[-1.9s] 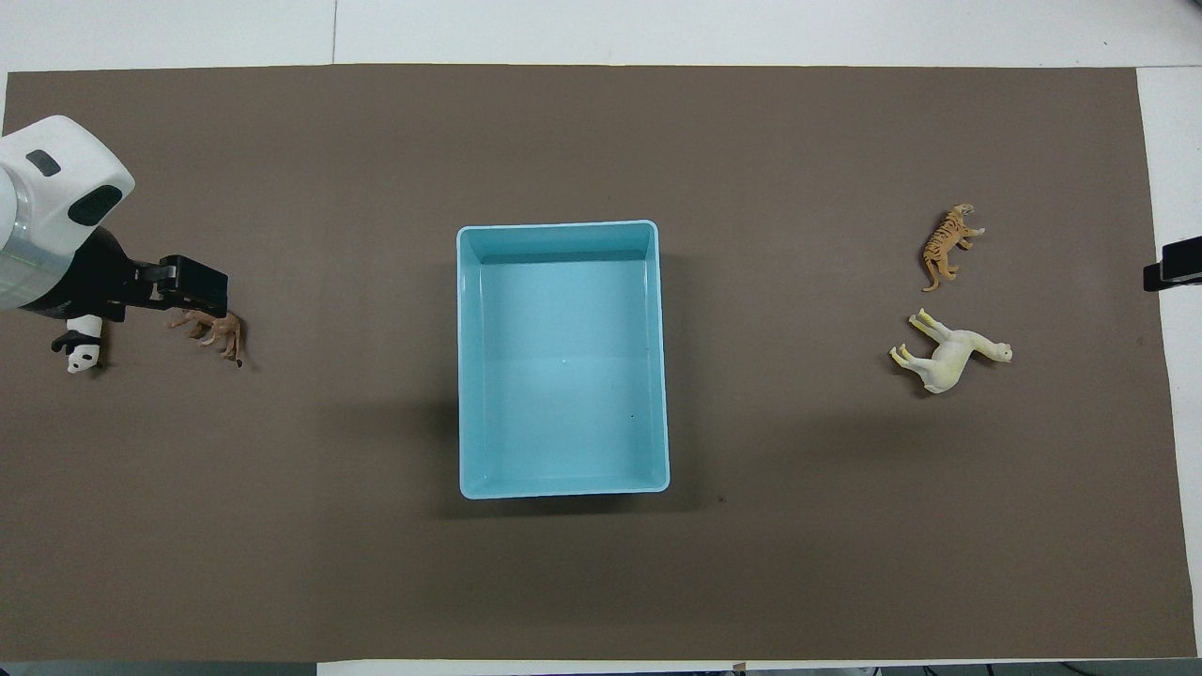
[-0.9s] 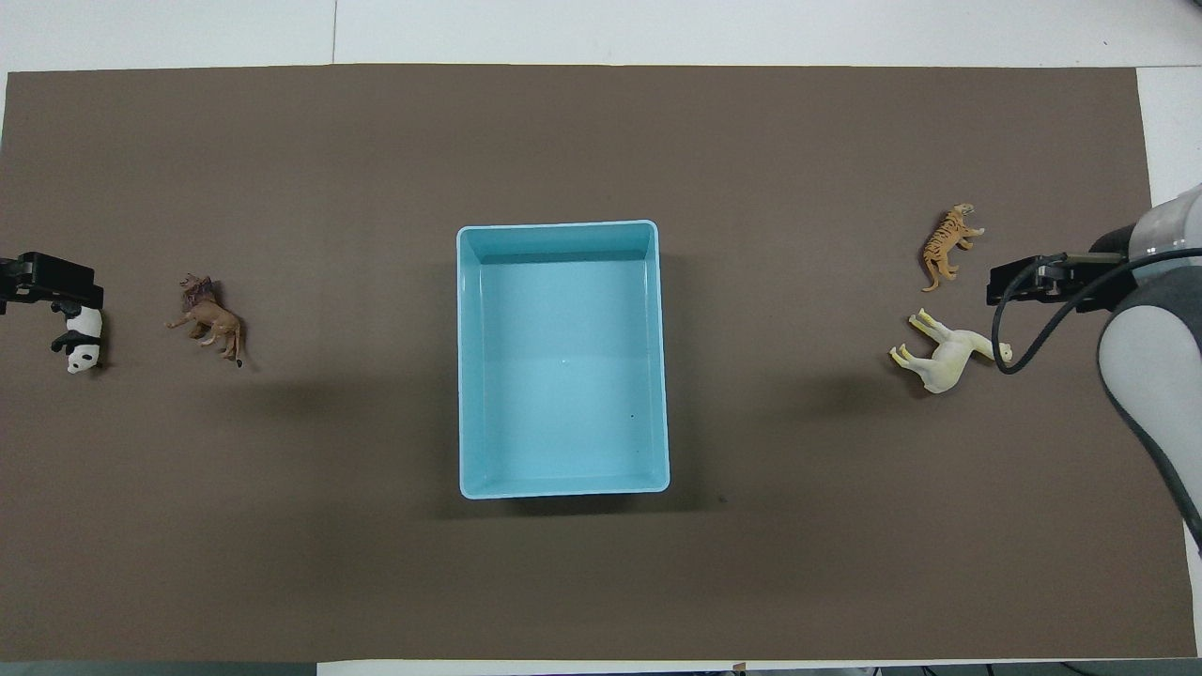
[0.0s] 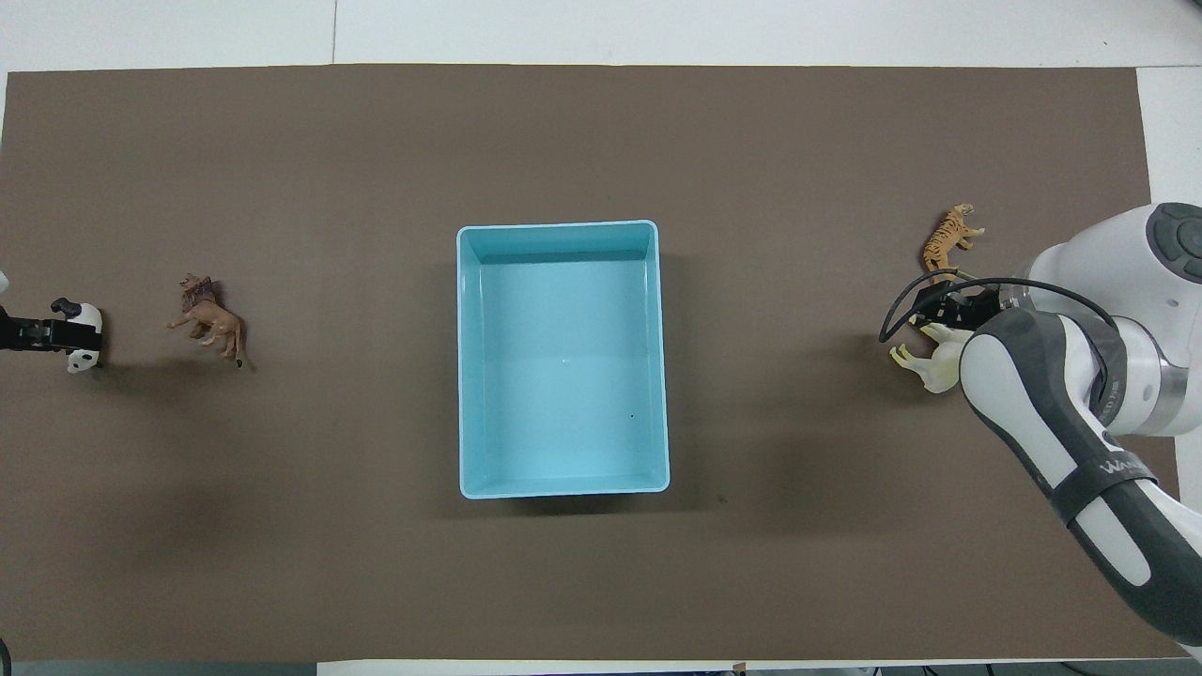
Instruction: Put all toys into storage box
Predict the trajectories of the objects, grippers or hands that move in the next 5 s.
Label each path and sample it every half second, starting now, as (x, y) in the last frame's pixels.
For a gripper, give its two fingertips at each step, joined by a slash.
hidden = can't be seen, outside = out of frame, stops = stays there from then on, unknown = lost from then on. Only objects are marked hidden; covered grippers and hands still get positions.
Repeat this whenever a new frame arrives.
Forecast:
toy panda: (79, 338) (79, 338) (77, 342) (131, 306) (384, 334) (530, 375) (525, 409) stops
cream toy llama: (948, 353) (948, 353) (952, 359) (973, 321) (963, 296) (956, 287) (936, 286) (799, 302) (652, 325) hidden (571, 344)
robot's left gripper: (86, 340)/(13, 340) (105, 331)/(36, 329) (93, 334)/(59, 333) (148, 289)/(116, 295) (434, 306)/(404, 322) (543, 342)/(515, 361) (551, 330)/(488, 375) (385, 296)/(313, 332) (244, 279)/(174, 307) (201, 295)/(143, 335) (212, 290)/(162, 334)
robot's right gripper: (986, 352)/(921, 322) (986, 369)/(924, 338) (977, 373)/(939, 353) (989, 330)/(962, 317) (978, 291)/(948, 279) (975, 293)/(946, 281) (975, 292)/(946, 280) (824, 300)/(796, 284) (622, 342)/(597, 324) (598, 343)/(564, 317) (694, 279)/(627, 239)

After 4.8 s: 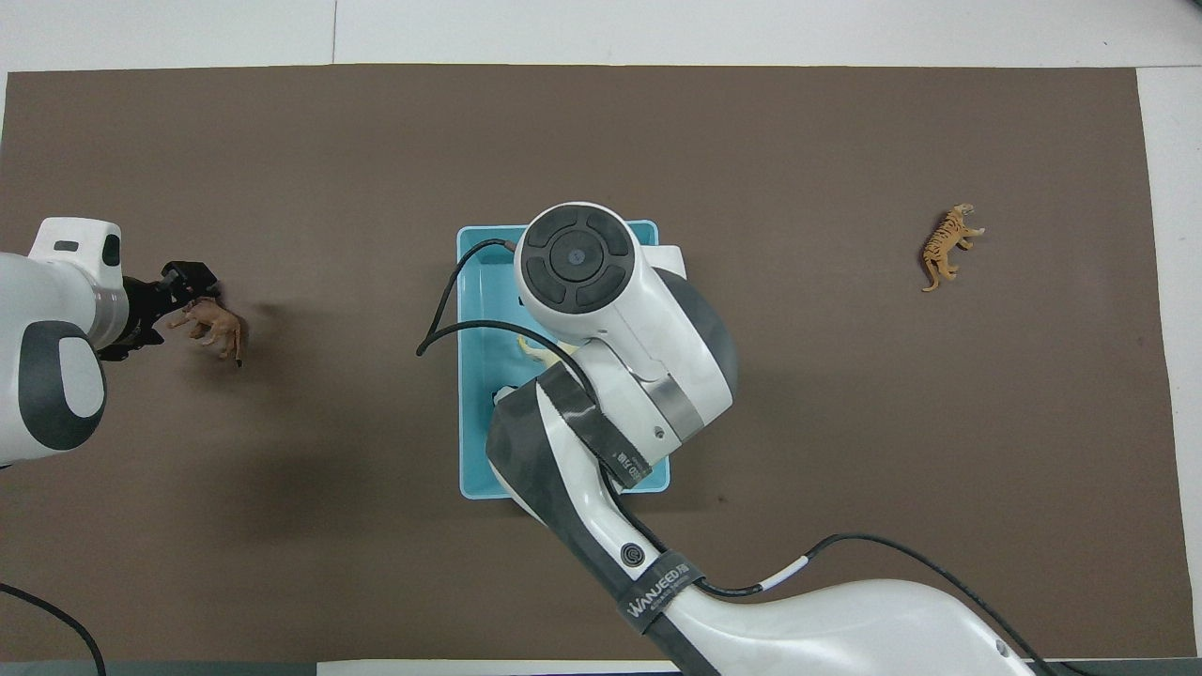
brown toy lion: (208, 321) (211, 322) (211, 319) (246, 284) (488, 315) (541, 334) (518, 326) stops
robot's left gripper: (206, 287)/(154, 332) (225, 295)/(176, 339) (223, 305)/(192, 334) (261, 267)/(225, 300) (494, 295)/(460, 330) (542, 312)/(495, 359) (507, 295)/(448, 349) (289, 326)/(196, 353) (236, 328)/(139, 338) (252, 332)/(156, 335) (233, 344)/(135, 346)
robot's right gripper: (618, 340)/(559, 293) (858, 211)/(778, 197) (1023, 261)/(953, 233) (1018, 287)/(964, 241) (1009, 254)/(958, 210) (976, 262)/(925, 222) (957, 257)/(929, 237) (942, 242)/(921, 230) (823, 229)/(798, 216) (614, 327)/(590, 313) (617, 342)/(583, 323)

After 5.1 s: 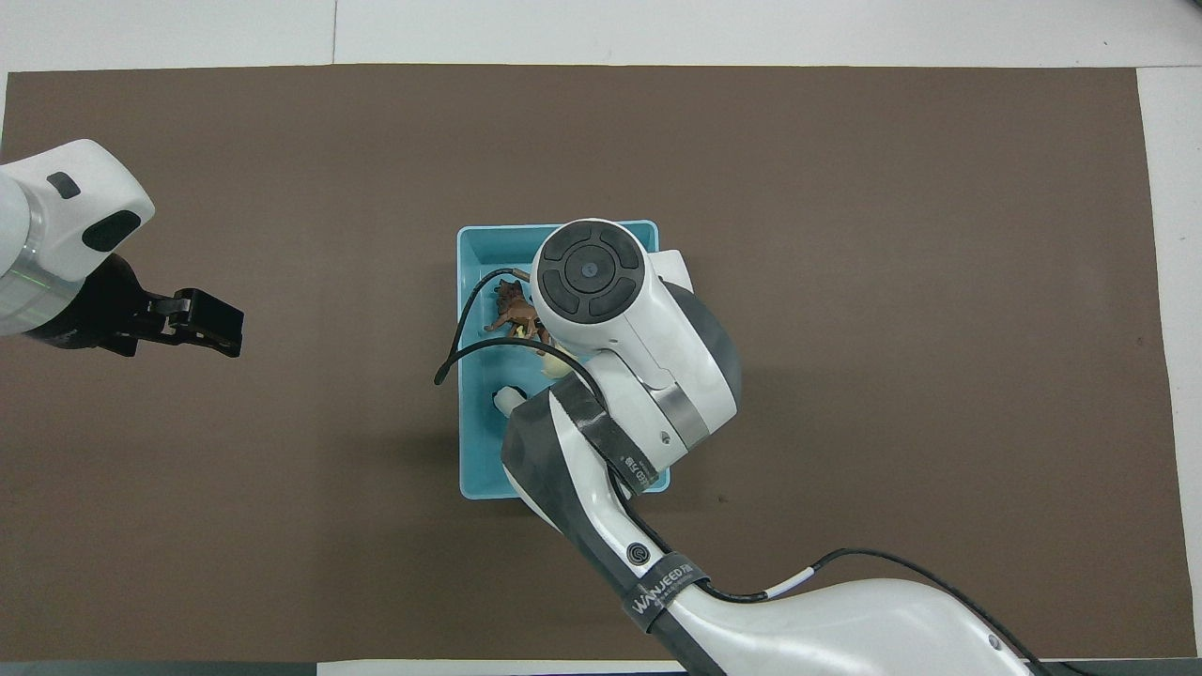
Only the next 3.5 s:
robot's right gripper: (621, 347)/(574, 321) (821, 241)/(741, 219) (1070, 238)/(974, 222) outside/(1108, 302) outside/(1110, 278) (1197, 288)/(1097, 279) outside/(1102, 280) outside/(1111, 285)

